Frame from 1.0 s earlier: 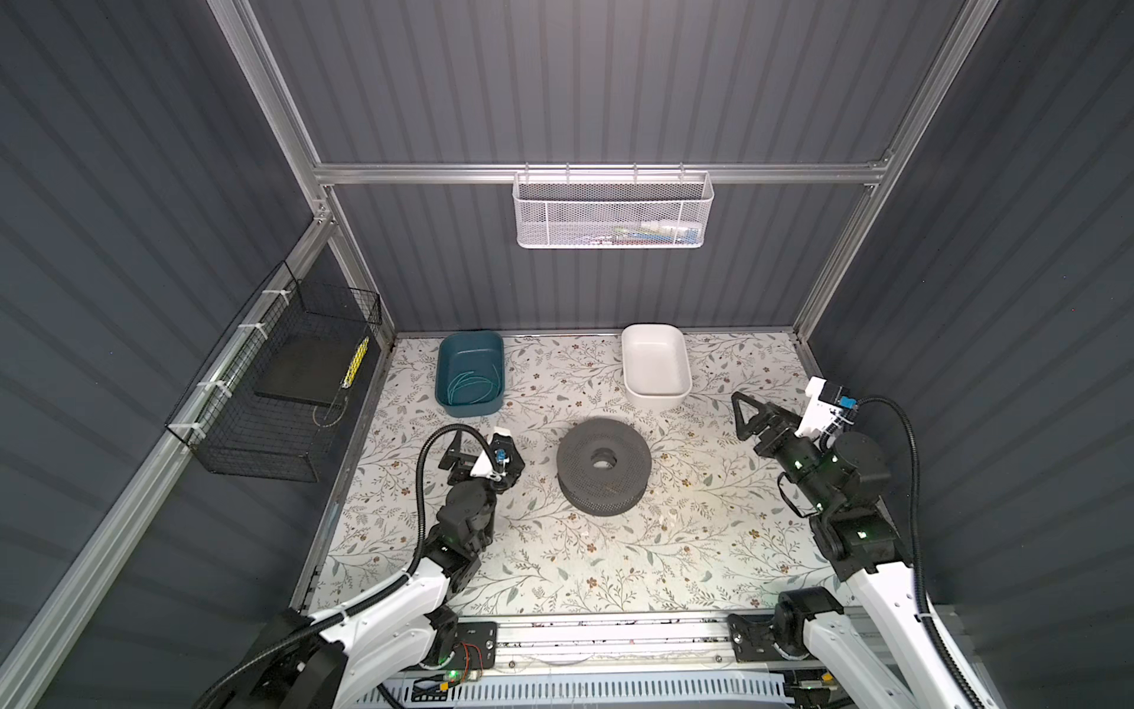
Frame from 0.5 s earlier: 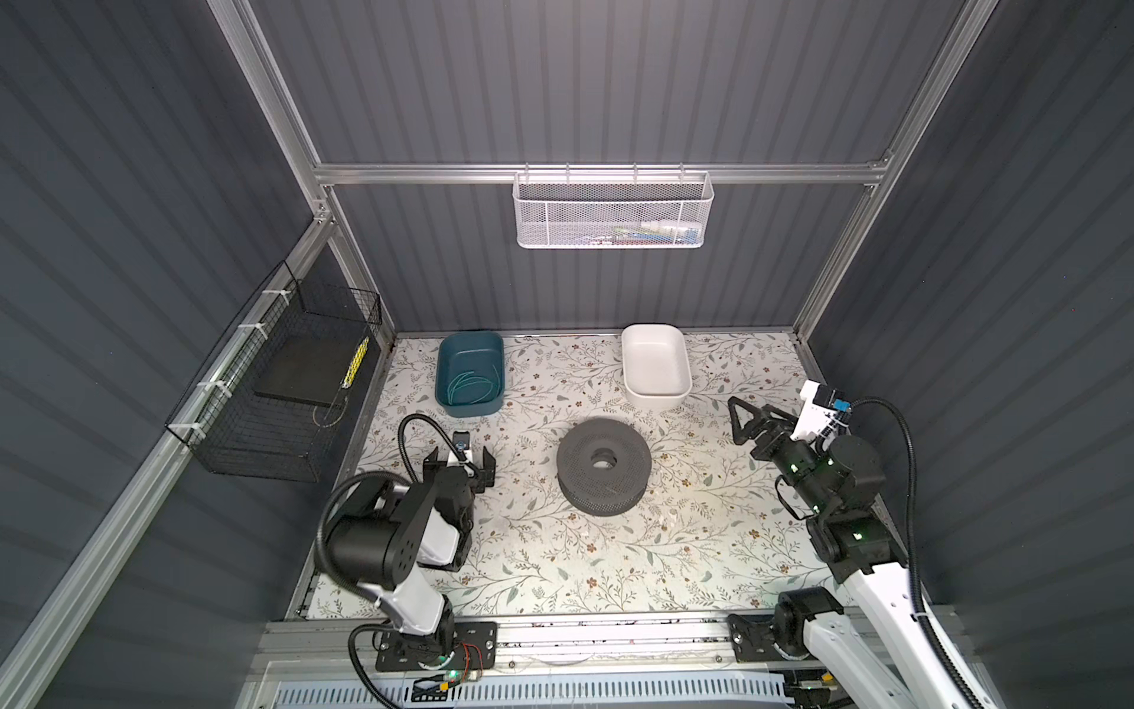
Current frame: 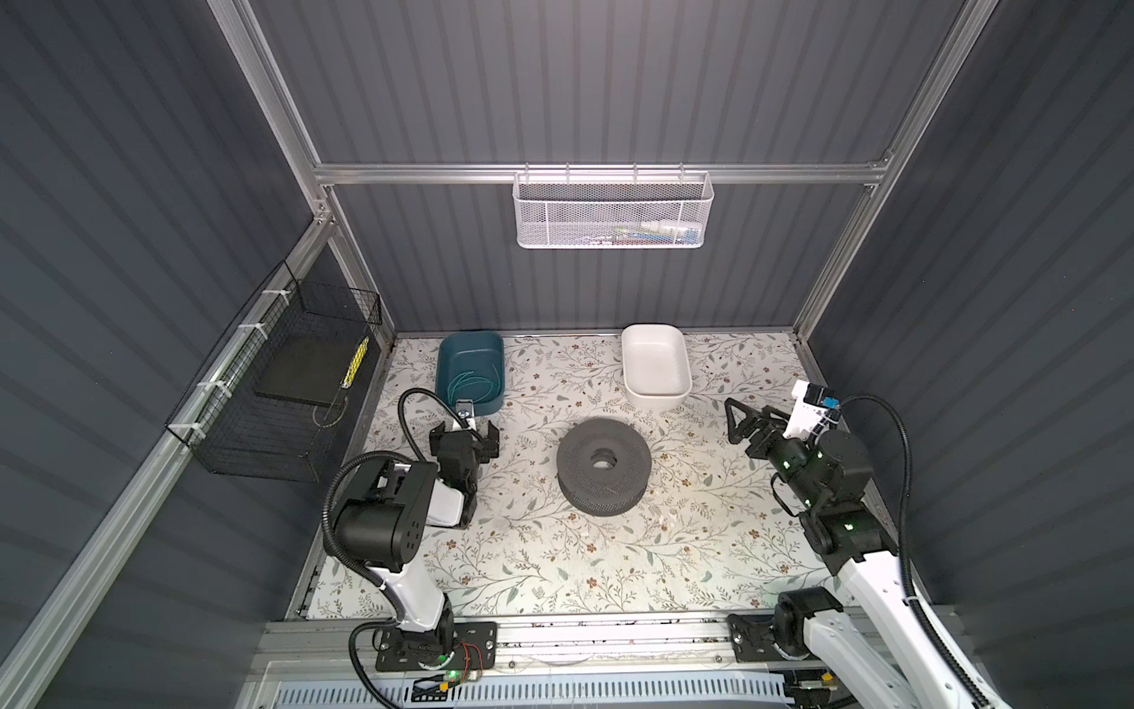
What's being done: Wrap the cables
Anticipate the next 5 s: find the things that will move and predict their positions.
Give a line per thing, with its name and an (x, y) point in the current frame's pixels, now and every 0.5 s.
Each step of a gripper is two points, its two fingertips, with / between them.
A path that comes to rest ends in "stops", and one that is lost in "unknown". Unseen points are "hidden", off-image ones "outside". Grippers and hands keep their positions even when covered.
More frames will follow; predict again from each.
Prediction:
robot's right gripper: (728, 402)/(764, 405) (724, 439)/(768, 436) (726, 431)/(771, 429) (731, 429)/(776, 428) (731, 426)/(777, 425) (739, 413)/(783, 415) stops

